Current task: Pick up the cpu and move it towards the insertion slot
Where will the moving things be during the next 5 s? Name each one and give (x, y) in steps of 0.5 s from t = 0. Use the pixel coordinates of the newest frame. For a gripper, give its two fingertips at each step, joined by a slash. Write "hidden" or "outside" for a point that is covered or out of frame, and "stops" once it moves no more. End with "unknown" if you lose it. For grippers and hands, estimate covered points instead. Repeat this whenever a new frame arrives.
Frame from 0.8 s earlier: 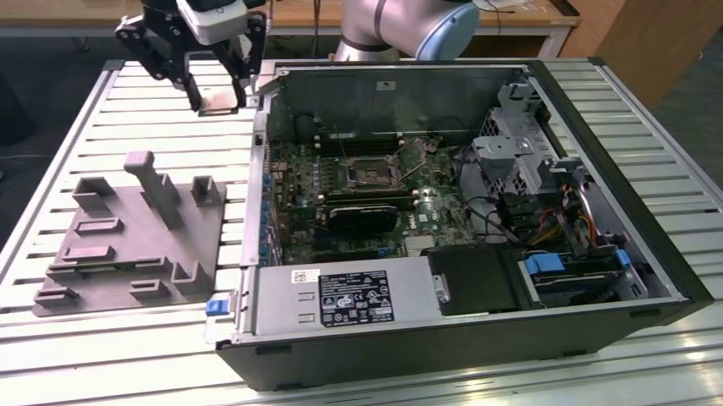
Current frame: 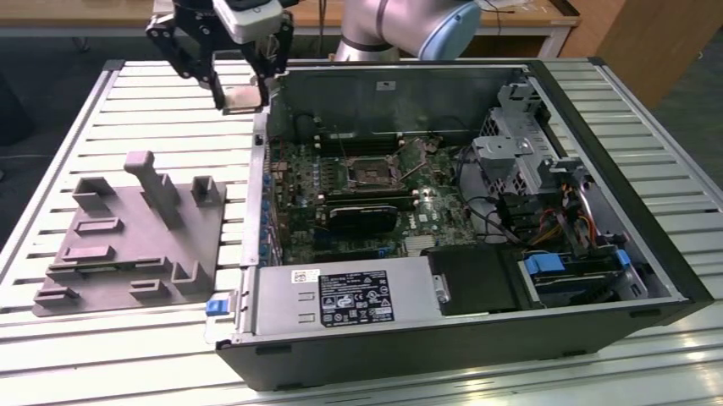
square silver CPU: (242, 99) (259, 97) (276, 95) (286, 93) (297, 91) (307, 90) (316, 88) (325, 86) (333, 85) (339, 84) (345, 82)
gripper: (264, 102)/(225, 104) (282, 101)/(244, 103) (297, 100)/(260, 102) (309, 99)/(272, 101) (319, 97)/(282, 99) (328, 94)/(291, 96) (337, 93)/(301, 95) (345, 91)/(309, 93) (351, 90)/(316, 92) (357, 88)/(322, 90) (363, 87)/(328, 88)

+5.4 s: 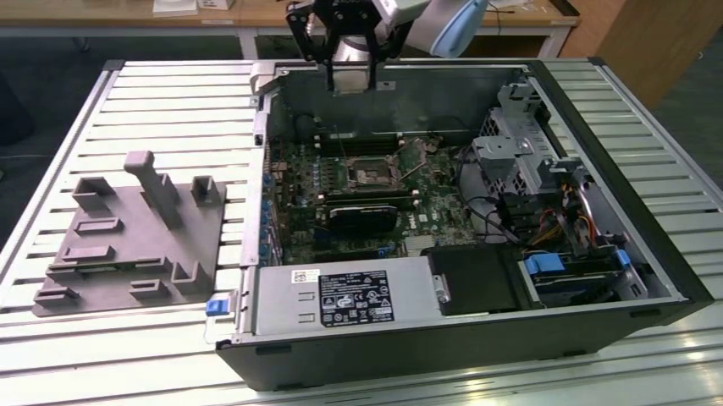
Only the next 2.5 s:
square silver CPU: (350, 81) (358, 80) (365, 79) (370, 78) (375, 77) (381, 76)
gripper: (369, 86)/(334, 87) (376, 85)/(342, 86) (383, 84)/(349, 85) (390, 82)/(357, 84) (397, 81)/(363, 83) (398, 81)/(365, 82)

